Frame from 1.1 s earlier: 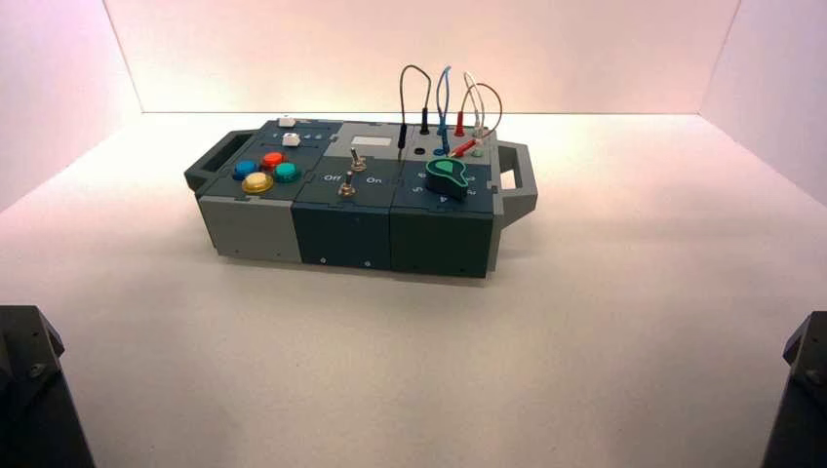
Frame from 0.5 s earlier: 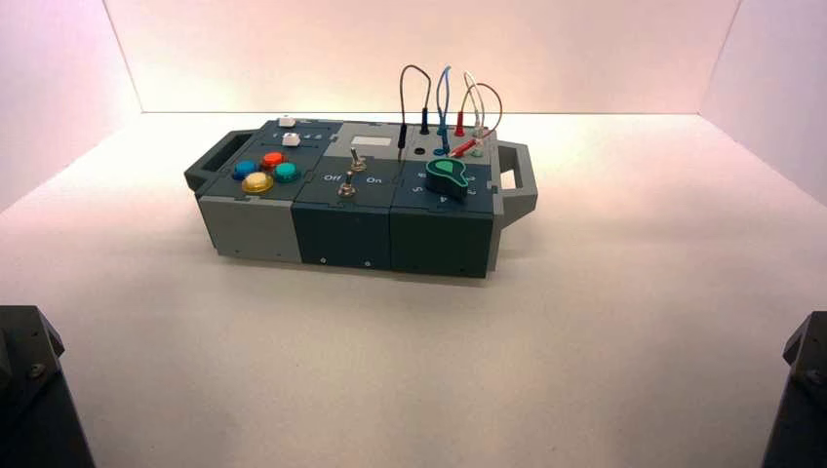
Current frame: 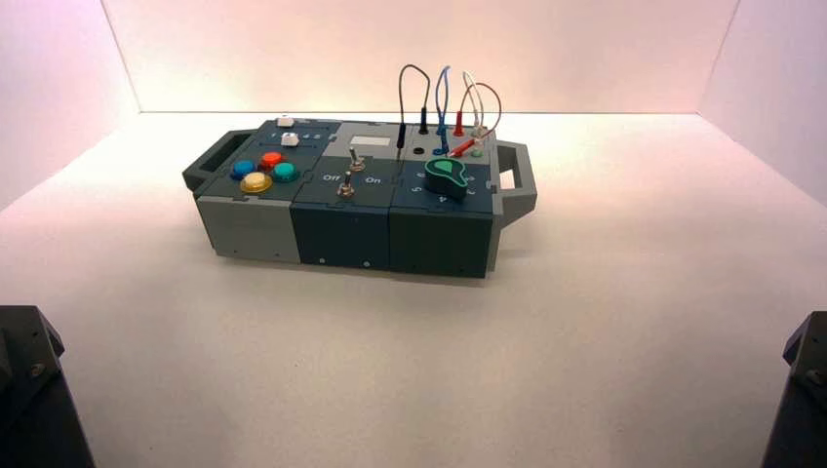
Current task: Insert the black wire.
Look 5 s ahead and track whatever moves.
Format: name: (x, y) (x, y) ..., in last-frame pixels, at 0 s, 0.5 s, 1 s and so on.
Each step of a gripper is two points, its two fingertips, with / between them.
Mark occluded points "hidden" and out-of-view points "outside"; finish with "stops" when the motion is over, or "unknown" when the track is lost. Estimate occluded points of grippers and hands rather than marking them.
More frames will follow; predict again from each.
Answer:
robot's right gripper: outside outside outside (448, 6)/(518, 15) (397, 50)/(467, 58) (382, 83)/(451, 92) (381, 100)/(444, 105) (382, 103)/(432, 106) (388, 108)/(428, 111) (396, 114)/(416, 115) (404, 113)/(407, 113)

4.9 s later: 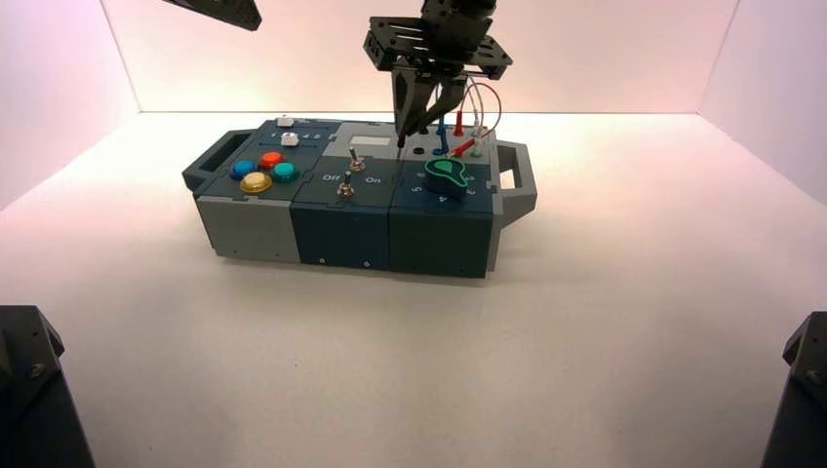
robot's right gripper: (398, 112)/(412, 112) (406, 109)/(407, 109) (415, 89)/(415, 89) (421, 93)/(421, 93) (425, 99)/(425, 99) (422, 103)/(422, 103) (423, 109)/(423, 109) (421, 121)/(421, 121) (410, 131)/(436, 123) (423, 87)/(450, 79) (457, 30)/(485, 24)

